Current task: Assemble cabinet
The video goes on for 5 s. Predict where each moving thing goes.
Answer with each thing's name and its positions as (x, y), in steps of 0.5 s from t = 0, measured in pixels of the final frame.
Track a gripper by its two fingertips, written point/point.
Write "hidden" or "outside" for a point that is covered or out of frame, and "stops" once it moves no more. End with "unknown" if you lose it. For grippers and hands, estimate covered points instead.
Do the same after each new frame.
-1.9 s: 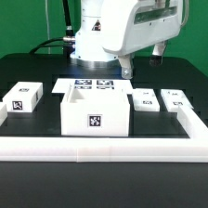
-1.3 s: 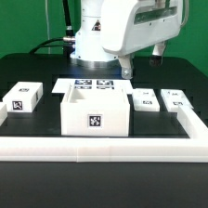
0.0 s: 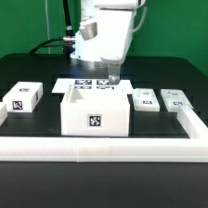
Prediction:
white cabinet body: (95, 110) (95, 110) (95, 110) (95, 110) (95, 110) (95, 110) (95, 110) (94, 109) (93, 109) (101, 114) (115, 120)
gripper: (114, 83)/(117, 71) (115, 87)/(114, 73) (113, 86)/(111, 72) (110, 87)/(110, 73) (106, 93)/(105, 78) (104, 103)/(105, 86) (104, 100)/(105, 89) (105, 94)/(105, 94) (105, 94)/(105, 94) (104, 100)/(104, 99) (122, 104)/(121, 104)

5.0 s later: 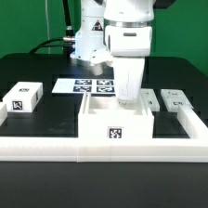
white cabinet body: (115, 120) (117, 121) (146, 123) (155, 123) (159, 124) stops
gripper: (122, 104)/(121, 104) (124, 105)/(124, 104) (148, 107)/(148, 106) (160, 107)/(160, 107) (161, 112)/(157, 103) (162, 116)/(155, 99) (162, 102)/(155, 86) (166, 86)/(162, 73) (165, 85)/(161, 73) (169, 84)/(165, 73) (175, 84)/(170, 74)

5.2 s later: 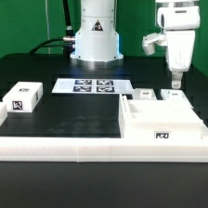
white cabinet door with handle: (176, 100) (176, 100) (176, 100) (176, 100) (176, 101) (175, 97) (170, 86) (164, 82) (161, 84) (161, 87) (162, 88)
gripper: (177, 86)/(172, 76) (176, 93)/(172, 82) (180, 100)/(175, 88) (176, 99)/(174, 93) (175, 96)/(175, 95) (175, 96)/(174, 95) (168, 79)/(168, 78) (163, 77)/(163, 76) (159, 79)/(159, 78) (159, 81)/(159, 80) (160, 82)/(160, 81)

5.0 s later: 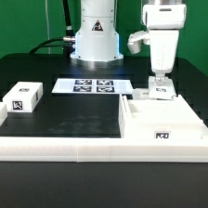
white cabinet door with handle: (162, 88) (163, 87) (163, 89) (164, 90) (164, 92) (164, 94) (165, 96) (168, 101) (171, 105) (172, 107) (172, 107)
gripper: (160, 82)/(160, 81) (161, 82)/(161, 81) (161, 82)/(160, 81) (162, 85)/(162, 84) (162, 85)/(162, 84) (162, 88)/(161, 87) (162, 89)/(161, 88) (165, 94)/(164, 93) (167, 99)/(167, 98) (169, 101)/(166, 97) (171, 104)/(163, 94)

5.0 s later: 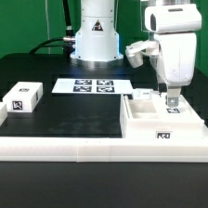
white cabinet door with handle: (146, 100) (146, 100) (146, 100) (146, 100) (146, 100) (146, 100) (146, 100) (146, 100) (146, 100) (146, 100) (145, 96)
gripper: (171, 104)/(163, 94) (173, 93)/(164, 84) (167, 80)/(160, 72) (161, 80)/(156, 72) (153, 80)/(150, 72) (151, 83)/(148, 75) (148, 94)/(146, 83) (145, 99)/(144, 87) (145, 96)/(144, 92) (144, 95)/(144, 94) (144, 93)/(144, 92)

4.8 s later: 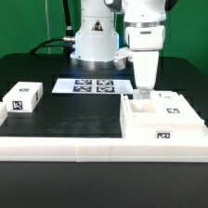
white cabinet door with handle: (146, 100) (143, 89) (140, 85) (137, 86) (134, 86) (135, 88) (137, 89) (138, 90) (138, 92) (139, 93) (139, 96)
gripper: (144, 95)/(144, 94) (143, 83)/(143, 82) (140, 79)/(140, 78) (136, 79)/(136, 78) (134, 80)/(134, 79) (133, 80)/(133, 79) (138, 83)/(138, 82) (137, 83)/(137, 82) (137, 86)/(136, 85) (136, 86)/(136, 85) (136, 91)/(136, 90)

